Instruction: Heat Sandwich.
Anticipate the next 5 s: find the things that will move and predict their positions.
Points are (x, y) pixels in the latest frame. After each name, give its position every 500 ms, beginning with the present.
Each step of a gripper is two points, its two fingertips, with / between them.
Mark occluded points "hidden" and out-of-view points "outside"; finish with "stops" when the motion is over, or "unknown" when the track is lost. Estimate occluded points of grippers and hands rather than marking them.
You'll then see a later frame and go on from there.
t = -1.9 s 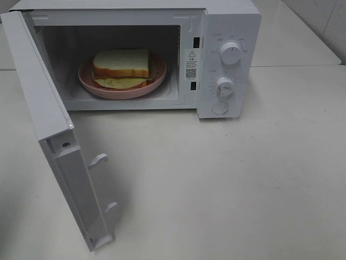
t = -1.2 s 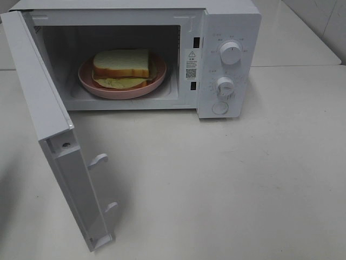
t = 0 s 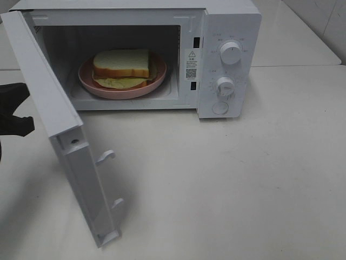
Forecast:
white microwave door: (61, 126) (88, 105) (107, 86) (111, 73) (112, 67) stops
left gripper: (23, 85)/(28, 92) (58, 79)/(63, 84) (92, 68)/(97, 73) (122, 53)/(128, 57) (148, 45)/(154, 49) (166, 46)/(173, 50) (161, 48)/(167, 52) (148, 62)/(154, 65) (159, 94)/(167, 99) (176, 117)/(184, 123) outside

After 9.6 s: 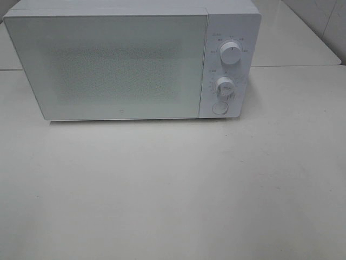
right gripper: outside outside outside outside (312, 68)/(317, 61) (269, 99)/(274, 94) (236, 110)/(241, 107) (235, 108)/(242, 106) (215, 102)/(246, 102) (210, 95)/(243, 95) (206, 87)/(240, 88)

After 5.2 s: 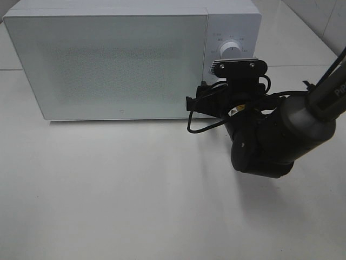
right gripper: (204, 84)/(239, 86) (216, 85)/(233, 87) (216, 85)/(233, 87) (217, 82)/(232, 90) (222, 79)/(229, 94) (225, 78)/(225, 95) (227, 78)/(223, 95) (227, 78)/(222, 95) (223, 73)/(216, 112) (221, 80)/(218, 121) (221, 87)/(224, 130)

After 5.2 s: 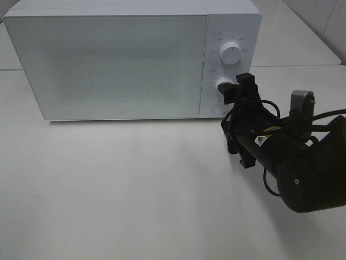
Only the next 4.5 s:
right gripper: (222, 88)/(227, 129) (204, 124)/(208, 123) (204, 182)/(202, 170) (242, 232)/(237, 224) (293, 259)/(288, 251) (331, 259)/(327, 251) outside outside outside outside

